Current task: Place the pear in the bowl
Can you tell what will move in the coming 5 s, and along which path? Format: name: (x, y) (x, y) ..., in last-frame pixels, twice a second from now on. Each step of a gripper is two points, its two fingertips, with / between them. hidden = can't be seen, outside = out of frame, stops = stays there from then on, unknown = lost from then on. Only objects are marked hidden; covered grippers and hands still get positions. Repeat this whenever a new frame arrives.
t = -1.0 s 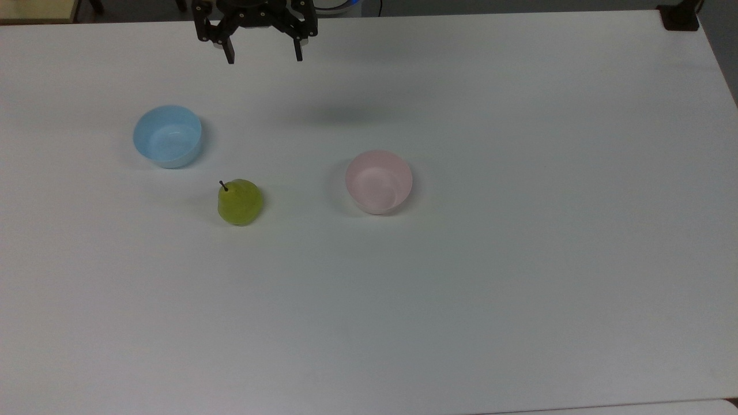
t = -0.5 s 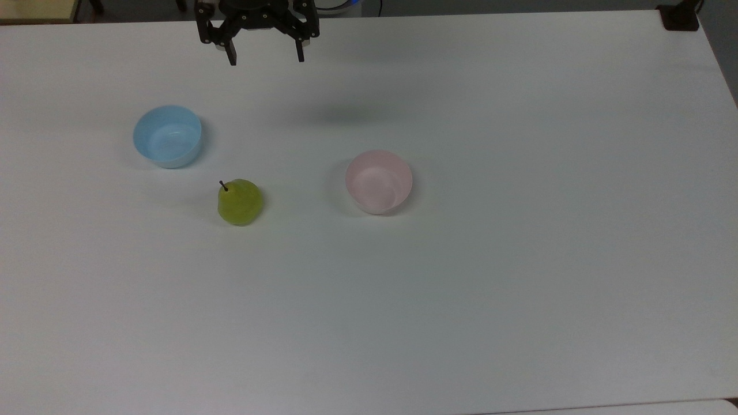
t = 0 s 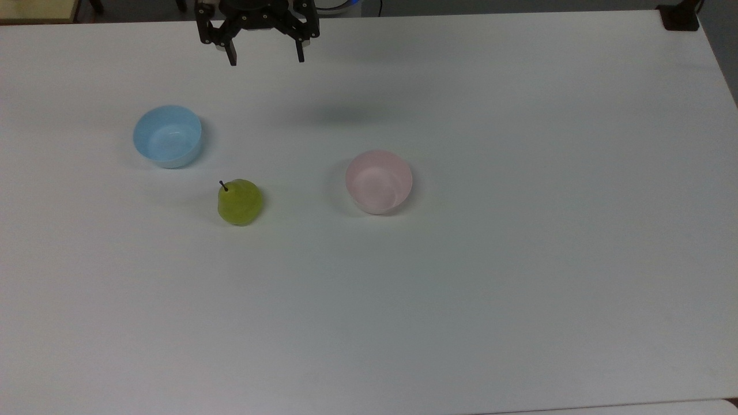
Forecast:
green pear: (240, 202) (240, 202) (240, 202) (240, 202) (240, 202) (240, 202) (240, 202) (242, 205) (242, 196) (259, 147) (294, 96)
black robot gripper: (234, 65)/(302, 61) (234, 65)/(302, 61) (225, 70)/(291, 55) (200, 87)/(266, 71) (189, 124)/(254, 111) (185, 167)/(247, 162) (205, 196)/(260, 191) (218, 211)/(266, 206) (219, 205)/(266, 199) (236, 157)/(286, 148) (270, 105)/(322, 96)

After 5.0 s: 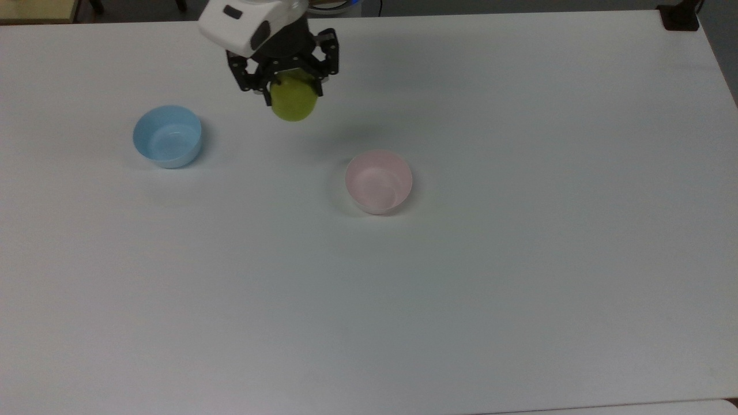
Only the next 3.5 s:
green pear: (293, 96) (341, 112) (371, 146) (380, 172) (382, 184) stops
black robot gripper: (269, 105)/(321, 96) (317, 119)/(368, 113) (348, 152)/(396, 146) (358, 178)/(403, 171) (360, 190)/(408, 184) (346, 178)/(401, 174) (304, 128)/(365, 130) (251, 60)/(318, 67)

